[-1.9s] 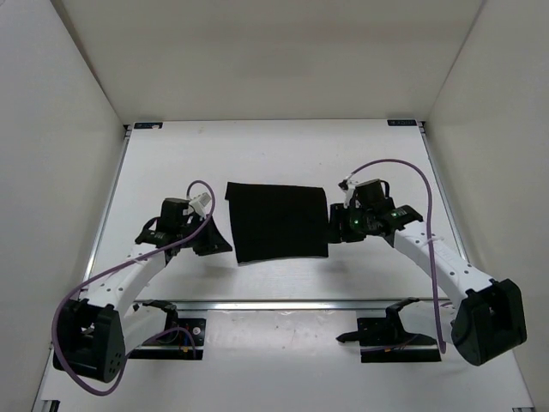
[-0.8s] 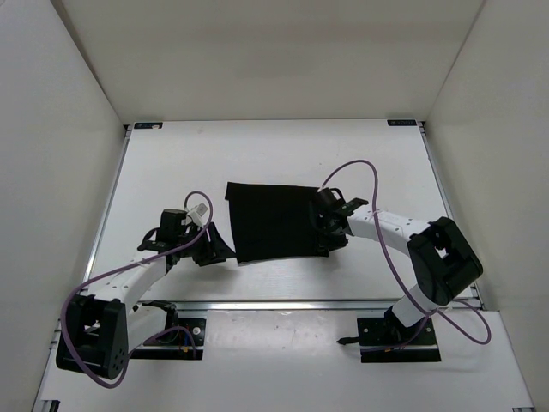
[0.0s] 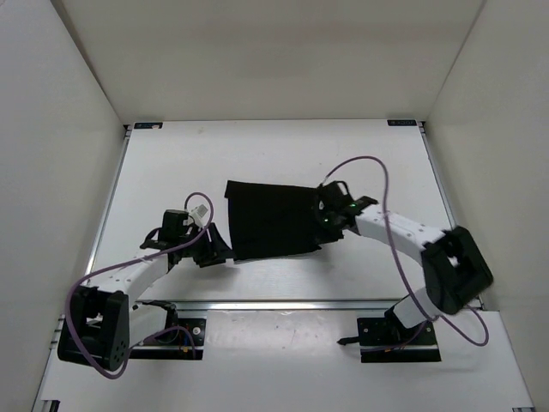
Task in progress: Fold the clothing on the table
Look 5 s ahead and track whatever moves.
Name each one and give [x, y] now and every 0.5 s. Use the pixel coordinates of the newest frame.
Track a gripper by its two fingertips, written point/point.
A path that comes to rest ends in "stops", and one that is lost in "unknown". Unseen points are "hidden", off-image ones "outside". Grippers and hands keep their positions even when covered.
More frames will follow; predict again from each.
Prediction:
black cloth garment: [274, 220] [283, 224] [294, 212] [290, 190] [272, 170] [281, 164] [287, 224] [288, 240] [288, 224] [289, 217] [293, 209]
robot's left gripper: [225, 260]/[236, 254] [236, 259]/[249, 253] [260, 254]/[260, 254] [237, 133]/[237, 133] [240, 116]/[240, 116] [243, 170]/[243, 169] [244, 266]/[244, 266] [246, 270]/[246, 269] [249, 214]/[250, 213] [255, 191]/[256, 190] [246, 188]/[243, 166]
robot's right gripper: [316, 242]/[316, 242] [320, 238]/[320, 238] [321, 236]/[321, 236] [344, 168]/[344, 168] [326, 139]/[326, 139] [332, 178]/[332, 178] [332, 264]/[332, 264] [338, 280]/[338, 280] [335, 225]/[335, 225] [336, 209]/[336, 209] [348, 186]/[352, 194]

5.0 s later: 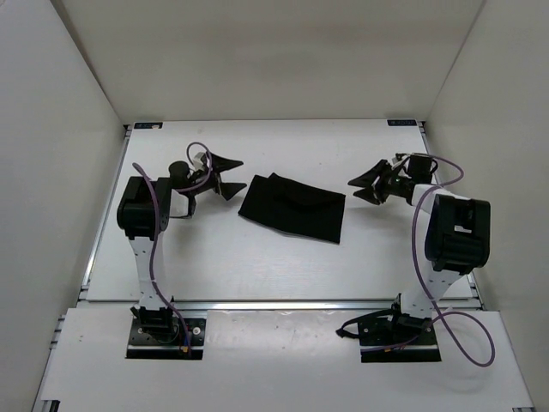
black cloth garment: [293, 209] [293, 209] [293, 209] [283, 211] [275, 214] stops
robot's left gripper: [246, 186]/[243, 164] [259, 184]/[263, 165] [277, 195]/[286, 178] [253, 206]/[266, 189] [260, 185]/[273, 176] [244, 186]/[252, 183] [246, 200]/[257, 196] [249, 202]/[256, 200] [252, 201]/[252, 201] [240, 192]/[250, 187] [250, 189]/[258, 186]
robot's right gripper: [349, 185]/[353, 192] [334, 207]/[335, 208] [330, 203]/[331, 204] [332, 205]/[333, 205] [320, 197]/[323, 198] [322, 198]/[326, 199] [318, 208]/[322, 209] [316, 209]/[320, 210] [316, 218]/[317, 218] stops

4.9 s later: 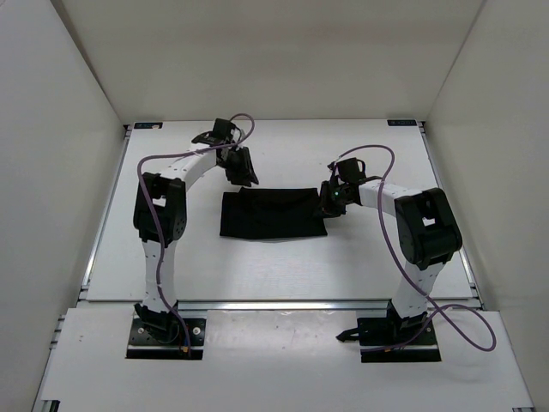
robot's left gripper: [250, 186]/[257, 183] [241, 200]/[254, 196] [240, 197]/[249, 196] [247, 195]/[247, 195] [234, 198]/[234, 198] [240, 194]/[240, 194] [241, 193]/[241, 193] [242, 193]/[242, 193] [241, 195]/[241, 195] [234, 198]/[234, 198] [231, 189]/[231, 189]
robot's right gripper: [314, 217]/[316, 217] [314, 217]/[316, 217] [313, 216]/[315, 217] [313, 216]/[314, 217] [311, 215]/[313, 216] [307, 203]/[312, 204] [310, 190]/[315, 191] [306, 188]/[311, 189] [306, 188]/[306, 188] [315, 190]/[315, 190] [313, 188]/[313, 188]

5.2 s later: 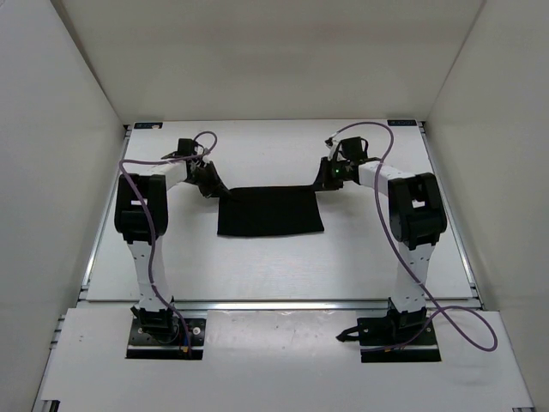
black cloth garment: [270, 211] [270, 211] [270, 211] [272, 213] [272, 216] [271, 218] [266, 221] [262, 224] [262, 226] [262, 228] [256, 231]
robot's left gripper: [230, 196]/[230, 196] [230, 177]/[237, 172] [219, 217]/[227, 212] [220, 225]/[226, 222] [248, 233]/[252, 231] [250, 236]/[254, 234] [248, 237]/[253, 234] [229, 228]/[243, 213] [205, 202]/[216, 184] [199, 201]/[209, 182] [201, 201]/[210, 182]
robot's right gripper: [313, 190]/[313, 190] [310, 183]/[319, 184] [314, 207]/[325, 208] [310, 215]/[310, 215] [327, 215]/[327, 215] [276, 203]/[276, 203] [252, 214]/[252, 214] [244, 220]/[249, 221] [246, 237]/[253, 237] [248, 229]/[255, 228] [239, 253]/[247, 251]

